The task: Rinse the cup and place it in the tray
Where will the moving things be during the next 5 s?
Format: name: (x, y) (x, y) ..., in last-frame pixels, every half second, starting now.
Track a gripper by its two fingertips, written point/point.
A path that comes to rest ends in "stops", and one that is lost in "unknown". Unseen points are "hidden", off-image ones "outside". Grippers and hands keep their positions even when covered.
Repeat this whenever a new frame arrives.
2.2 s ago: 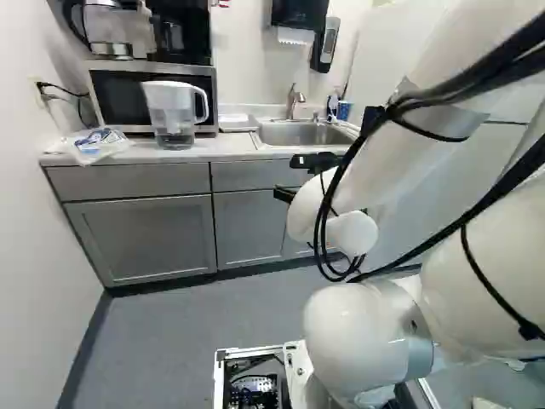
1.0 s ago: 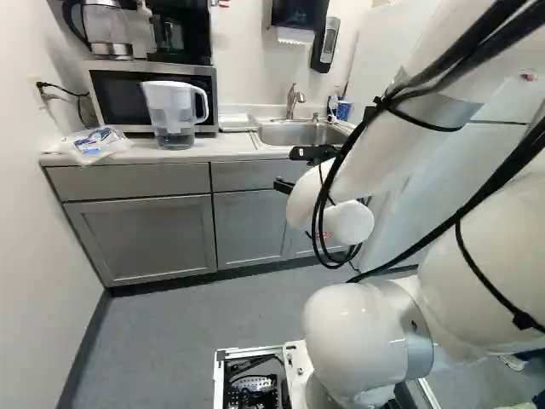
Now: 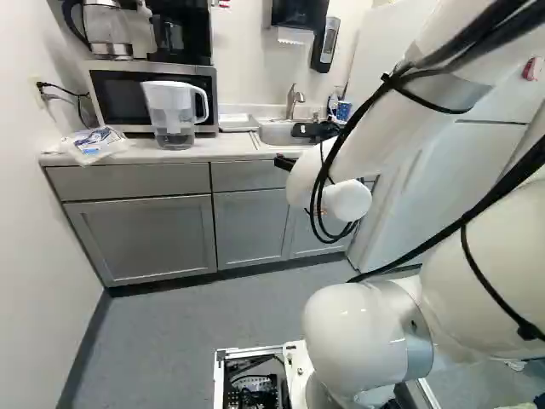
robot gripper: (278, 157)/(324, 156) (279, 146)/(325, 145) (279, 135)/(326, 135) (280, 125)/(327, 125) (280, 117)/(327, 117) (280, 110)/(328, 110) (280, 103)/(328, 103) (280, 96)/(328, 97) (280, 89)/(329, 90) (280, 82)/(329, 83) (281, 75)/(330, 76)

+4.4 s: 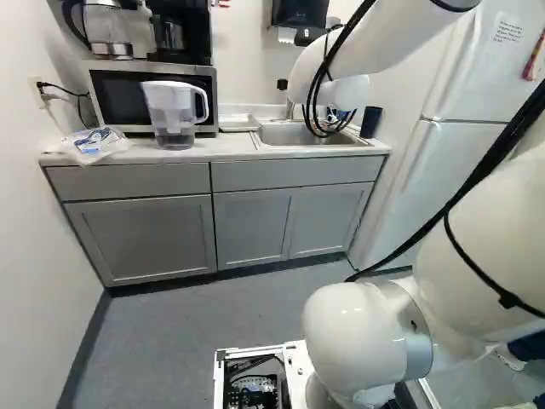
metal faucet handle: hidden hidden (292, 89) (292, 89) (292, 89) (292, 89) (292, 89) (290, 89) (290, 89) (284, 90) (279, 91)
robot gripper: (280, 84)/(329, 84) (281, 76)/(329, 78) (281, 69)/(330, 71) stops

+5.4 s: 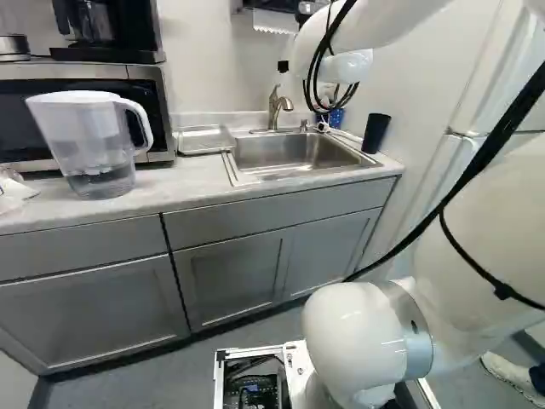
dark blue cup: (375, 133) (380, 137) (385, 141) stops
robot gripper: (281, 66)/(330, 68) (281, 66)/(330, 68) (281, 66)/(330, 68) (280, 69)/(329, 70) (280, 71)/(328, 72) (277, 76)/(323, 76) (276, 82)/(319, 83) (275, 88)/(316, 88) (276, 89)/(315, 89) (276, 83)/(316, 84) (277, 80)/(316, 81)

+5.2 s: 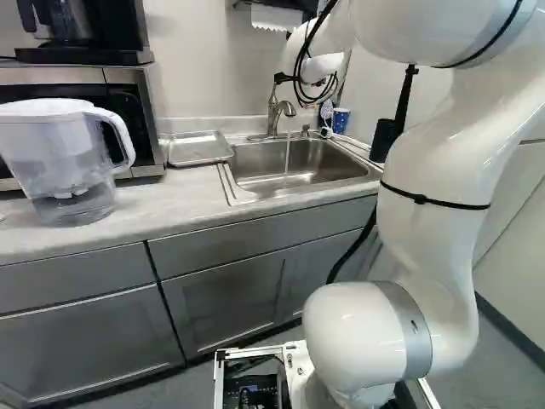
robot gripper: (277, 80)/(317, 81) (275, 86)/(317, 86) (274, 92)/(317, 92) (272, 101)/(317, 101) (272, 123)/(317, 123) (276, 142)/(317, 143) (276, 145)/(317, 145) (276, 148)/(318, 148) (278, 142)/(320, 144) (281, 134)/(323, 139) (284, 126)/(325, 134)

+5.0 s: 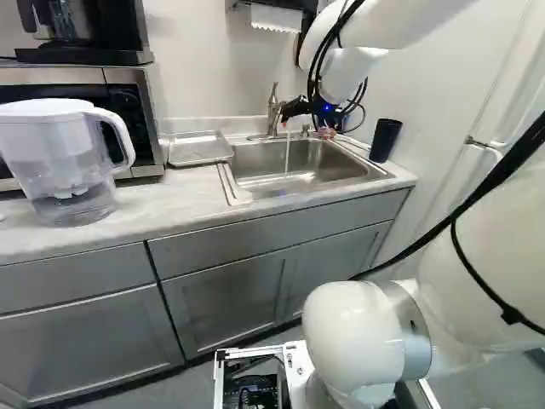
robot gripper: (284, 126)/(325, 134) (290, 119)/(332, 130) (297, 112)/(340, 126) (305, 107)/(348, 122) (313, 105)/(357, 120) (322, 106)/(367, 120) (331, 106)/(376, 124) (342, 110)/(383, 128) (354, 114)/(391, 133) (360, 121)/(394, 138) (366, 127)/(397, 143)

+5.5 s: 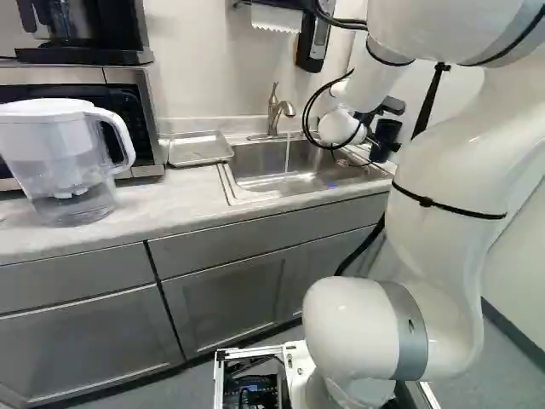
dark blue cup: (385, 141) (385, 141) (385, 140) (386, 137) (386, 134) (385, 124) (379, 113) (370, 107) (360, 107) (349, 107) (343, 107)
robot gripper: (372, 134)/(399, 148) (374, 135)/(397, 147) (375, 135)/(396, 145) (376, 132)/(396, 142) (376, 129)/(397, 139) (375, 120)/(396, 129) (369, 108)/(391, 117) (358, 102)/(382, 110) (348, 103)/(372, 109) (337, 104)/(362, 109) (330, 104)/(356, 108)

